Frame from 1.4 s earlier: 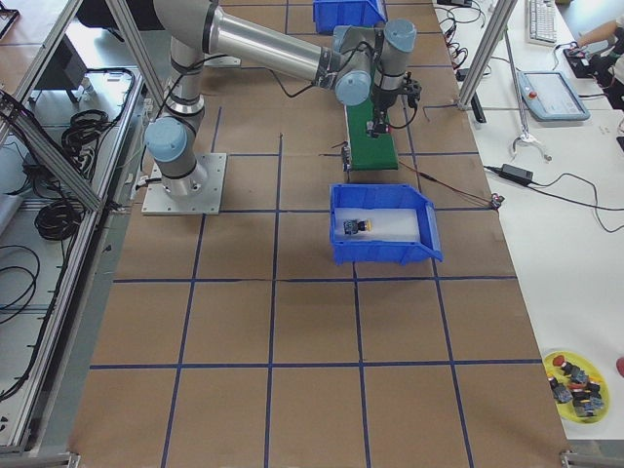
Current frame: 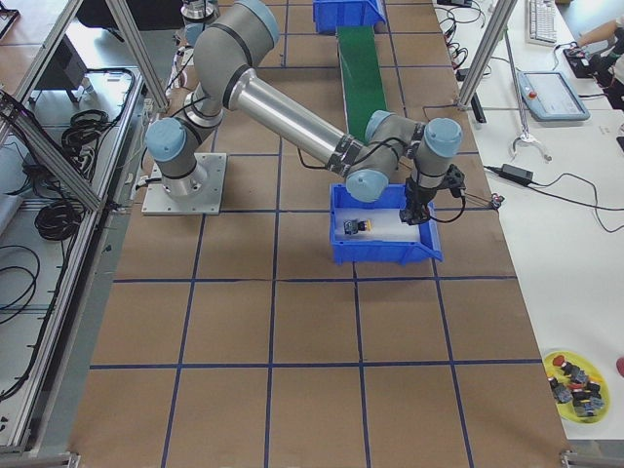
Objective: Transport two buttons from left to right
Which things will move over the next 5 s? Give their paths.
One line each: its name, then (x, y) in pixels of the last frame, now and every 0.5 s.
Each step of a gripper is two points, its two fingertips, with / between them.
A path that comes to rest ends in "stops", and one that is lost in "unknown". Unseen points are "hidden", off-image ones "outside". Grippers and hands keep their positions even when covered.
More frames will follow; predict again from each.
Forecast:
red-capped push button: (413, 215) (408, 219) (403, 222) stops
robot's right gripper: (409, 213)/(413, 224) (400, 217)/(403, 229) (397, 222)/(399, 233) (398, 219)/(402, 235) (400, 209)/(407, 234) (400, 183)/(407, 208) (373, 126)/(376, 149) (342, 75)/(338, 95) (334, 59)/(332, 79) stops

